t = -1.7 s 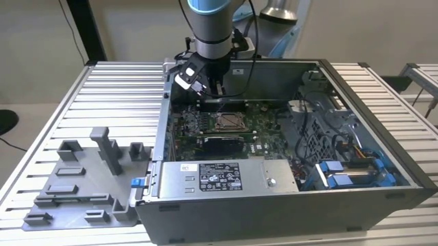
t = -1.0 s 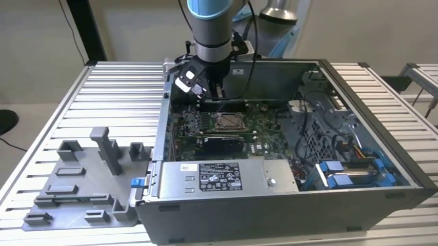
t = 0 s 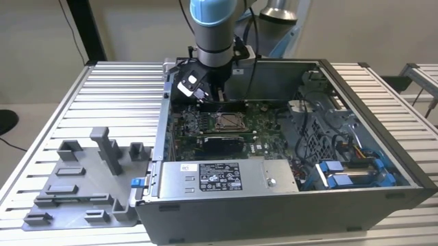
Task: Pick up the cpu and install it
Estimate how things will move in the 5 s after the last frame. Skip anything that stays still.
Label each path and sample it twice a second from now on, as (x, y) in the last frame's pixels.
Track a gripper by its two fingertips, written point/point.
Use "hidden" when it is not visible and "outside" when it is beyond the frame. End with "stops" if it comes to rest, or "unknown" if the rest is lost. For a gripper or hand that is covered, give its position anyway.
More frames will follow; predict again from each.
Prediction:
gripper: (216, 103)/(216, 103) (216, 104)/(216, 104) (218, 104)/(218, 104) (219, 105)/(219, 105) (220, 106)/(220, 106) (221, 107)/(221, 107) (223, 108)/(223, 108) (225, 109)/(225, 109) (227, 109)/(227, 109) stops

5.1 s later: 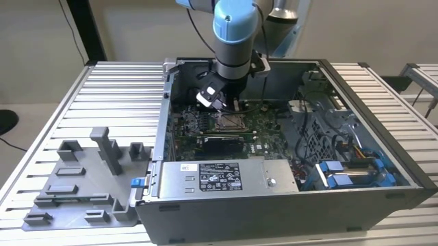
gripper: (229, 111)/(229, 111) (229, 111)/(229, 111) (231, 113)/(231, 113) (232, 113)/(232, 113) (232, 112)/(232, 112) (232, 109)/(232, 109) (233, 105)/(233, 105) (233, 104)/(233, 104) (233, 103)/(233, 103) stops

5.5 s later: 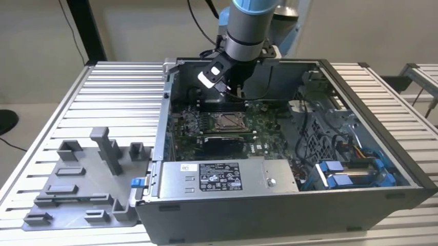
gripper: (228, 102)/(228, 102) (227, 102)/(227, 102) (227, 103)/(227, 103) (227, 107)/(227, 107) (228, 111)/(228, 111) (230, 108)/(230, 108) (232, 110)/(232, 110) (235, 113)/(235, 113) (238, 116)/(238, 116) stops

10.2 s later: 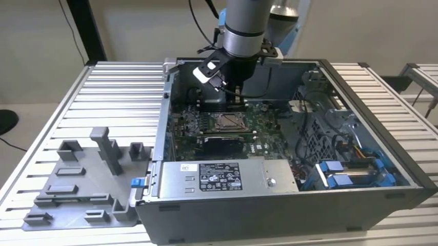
gripper: (228, 111)/(228, 111) (226, 112)/(226, 112) (226, 114)/(226, 114) (226, 115)/(226, 115) (224, 116)/(224, 116) (224, 117)/(224, 117) (223, 118)/(223, 118) (220, 119)/(220, 119) (220, 121)/(220, 121) (217, 122)/(217, 122) (215, 123)/(215, 123)

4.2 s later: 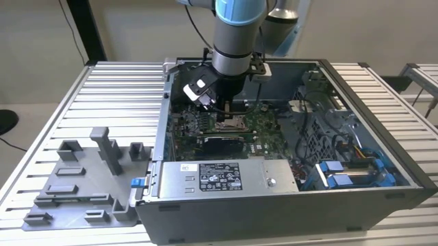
gripper: (219, 121)/(219, 121) (216, 122)/(216, 122) (215, 124)/(215, 124) (214, 126)/(214, 126) (214, 127)/(214, 127) (214, 127)/(214, 127) (214, 128)/(214, 128) (213, 128)/(213, 128) (213, 131)/(213, 131) (214, 130)/(214, 130) (214, 125)/(214, 125)

